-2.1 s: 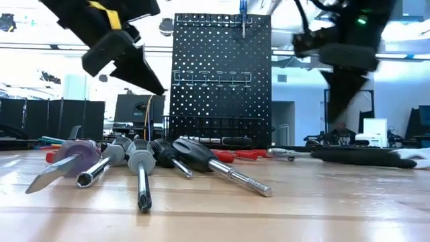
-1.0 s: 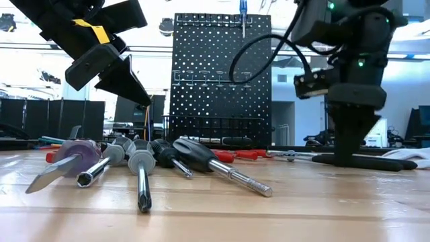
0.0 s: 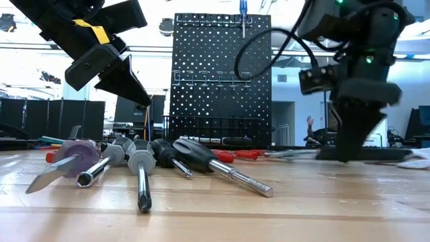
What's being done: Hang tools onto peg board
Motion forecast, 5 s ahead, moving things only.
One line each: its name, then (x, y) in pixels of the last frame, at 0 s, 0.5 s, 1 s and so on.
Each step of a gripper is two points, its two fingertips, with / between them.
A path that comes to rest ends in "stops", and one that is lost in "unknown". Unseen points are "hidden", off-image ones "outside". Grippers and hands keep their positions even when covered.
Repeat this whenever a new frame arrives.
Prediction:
black-handled pliers: (343, 155) (300, 130) (245, 103) (223, 106) (226, 128) (225, 135) (223, 137) stops
black screwdriver with thick shaft: (214, 164) (214, 164) (214, 164) (214, 164) (214, 164) (214, 164) (214, 164) (214, 164) (216, 165) (217, 165) (234, 164)
robot's left gripper: (150, 103)/(150, 103) (150, 103)/(150, 103) (150, 103)/(150, 103) (150, 103)/(150, 103) (150, 103)/(150, 103) (150, 103)/(150, 103) (150, 103)/(150, 103) (136, 99)/(136, 99) (147, 142)/(147, 142) (132, 125)/(132, 125) (135, 122)/(135, 122)
robot's right gripper: (339, 157)/(338, 155) (291, 134)/(294, 134) (239, 98)/(244, 96) (224, 111)/(227, 105) (224, 110)/(228, 100) (219, 94)/(220, 83) (268, 82)/(264, 73) (257, 90)/(259, 116) (239, 107)/(251, 114) (209, 119)/(225, 130) (192, 166)/(215, 166)

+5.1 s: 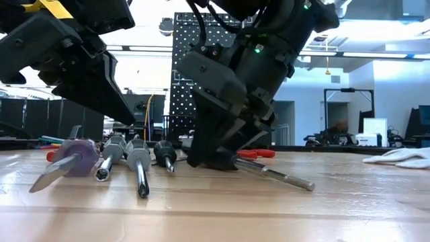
black screwdriver with thick shaft: (239, 163) (250, 93) (275, 15) (268, 2) (261, 3) (258, 4) (245, 6) (220, 7) (194, 5) (189, 5) (191, 4)
black ribbed screwdriver: (165, 155) (157, 156) stops
gray nut driver: (111, 157) (98, 155) stops
robot's left gripper: (136, 122)/(136, 122) (150, 105)/(150, 105) (221, 49)/(221, 49) (261, 11)/outside outside outside (250, 4)/(250, 3) (225, 25)/(226, 25) (195, 1)/(196, 0) (185, 15)/(186, 14) (189, 26)/(190, 25)
robot's right gripper: (196, 170)/(215, 169) (229, 92)/(235, 93) outside outside outside outside outside outside outside outside outside

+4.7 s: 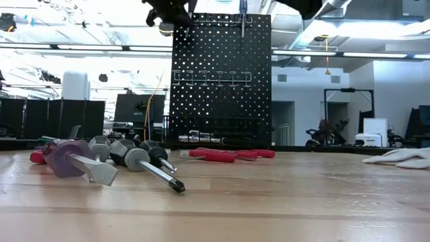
black screwdriver with thick shaft: (192, 5) (189, 3) (183, 6) (184, 9) (187, 9) (183, 10) (181, 11) (181, 11) (181, 11) hidden hidden
black ribbed screwdriver: (157, 156) (157, 156) (157, 156) (157, 156) (157, 156) (157, 156) (157, 156) (157, 156) (160, 156) (176, 154) (176, 155)
robot's left gripper: (190, 26)/(190, 26) (188, 18)/(189, 18) (180, 27)/(181, 27) (179, 31)/(181, 30) (175, 35)/(180, 33) (171, 40)/(180, 37) (156, 35)/(163, 34) (129, 89)/(127, 88) (133, 84)/(135, 84) (133, 85)/(134, 86) (131, 87)/(133, 88)
robot's right gripper: outside outside outside outside outside outside outside/(266, 5) (227, 73)/(231, 92) (152, 116)/(178, 127) (138, 154)/(167, 160) (151, 157)/(170, 160)

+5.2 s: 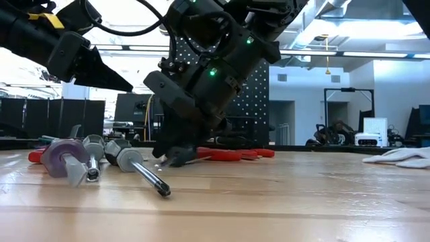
black ribbed screwdriver: (177, 155) (196, 157) (197, 157) (204, 146) (230, 84) (241, 9) (240, 2) (237, 2) (217, 3) (195, 2) (191, 3)
robot's left gripper: (131, 87)/(133, 88) (131, 88)/(133, 89) (131, 88)/(133, 89) (130, 89)/(133, 90) (132, 90)/(134, 90) (217, 61)/(219, 50) (249, 26)/(255, 11) (250, 15)/(251, 15) (217, 34)/(217, 34) (197, 17)/(197, 17) (190, 23)/(190, 23)
robot's right gripper: (157, 155)/(168, 156) (177, 93)/(180, 95) (170, 135)/(193, 144) (176, 158)/(184, 159) (206, 62)/(209, 66) outside outside outside outside outside/(248, 2) outside/(240, 20)

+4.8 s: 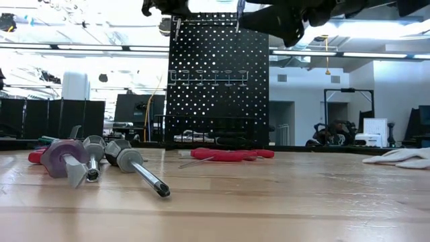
black ribbed screwdriver: (190, 1) (192, 5) (193, 8) (192, 10) (192, 11) (192, 11) hidden hidden (192, 11) stops
gray Phillips screwdriver: (133, 163) (133, 163) (133, 163) (133, 163) (133, 163) (133, 163) (134, 163) (165, 159) (209, 125) (243, 63) (266, 3)
robot's left gripper: (189, 16)/(189, 15) (193, 33)/(193, 33) (190, 40)/(193, 39) (182, 36)/(189, 33) (167, 32)/(172, 29) (124, 78)/(128, 78) (111, 98)/(115, 100) (111, 98)/(115, 100) (110, 99)/(115, 100) (163, 76)/(167, 73) (246, 51)/(251, 38)
robot's right gripper: outside/(240, 24) outside/(239, 16) outside/(239, 18) (244, 2)/(239, 26) (246, 21)/(242, 42) (170, 87)/(183, 100) (115, 125)/(143, 135) (125, 167)/(143, 168) (173, 127)/(181, 126) (221, 27)/(224, 35) outside

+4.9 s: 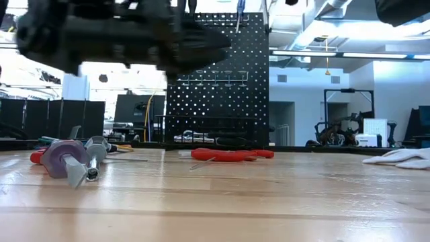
gray Phillips screwdriver: (264, 3) (274, 2) (285, 2) (285, 3) (284, 3) hidden hidden hidden (204, 3) (205, 8) (205, 11)
robot's left gripper: (227, 56)/(232, 45) (279, 36)/(287, 22) (281, 45)/(288, 32) (288, 15)/(298, 0) (292, 11)/(297, 6) (280, 28)/(280, 28) (230, 19)/(230, 19) (204, 15)/(204, 15) (204, 29)/(204, 29) (201, 40)/(202, 40) (197, 42)/(204, 42)
robot's right gripper: outside outside outside outside outside outside outside outside/(271, 5) stops

